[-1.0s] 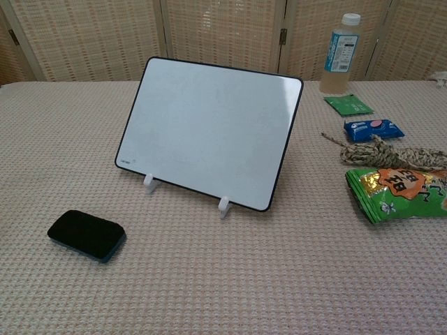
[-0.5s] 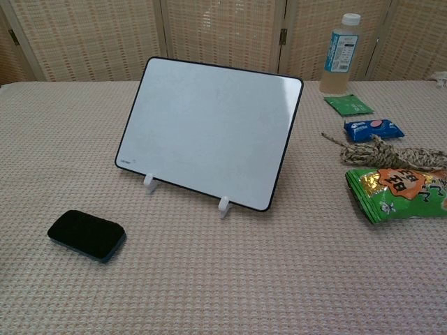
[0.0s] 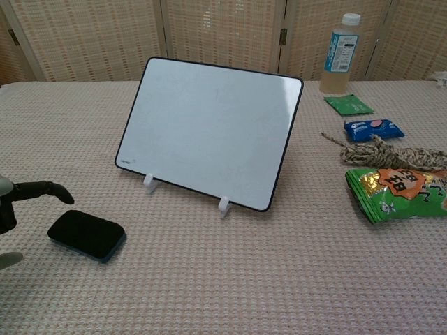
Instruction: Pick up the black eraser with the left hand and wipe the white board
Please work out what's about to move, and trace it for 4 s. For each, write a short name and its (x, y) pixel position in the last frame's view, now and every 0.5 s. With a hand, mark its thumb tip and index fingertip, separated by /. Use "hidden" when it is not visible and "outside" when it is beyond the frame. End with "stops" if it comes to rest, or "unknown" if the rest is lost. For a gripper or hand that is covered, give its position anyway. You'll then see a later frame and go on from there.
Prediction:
black eraser: (87, 236) (87, 236) (87, 236) (88, 228) (131, 151) (169, 129) (193, 131) (200, 136) (200, 137)
left robot hand: (22, 256)/(72, 202) (64, 248)/(108, 206) (66, 249)/(106, 211) (70, 237)/(98, 211) (117, 164)/(132, 132) (159, 141)/(172, 112) (183, 143)/(196, 115) (189, 148)/(202, 120) (189, 156)/(205, 110)

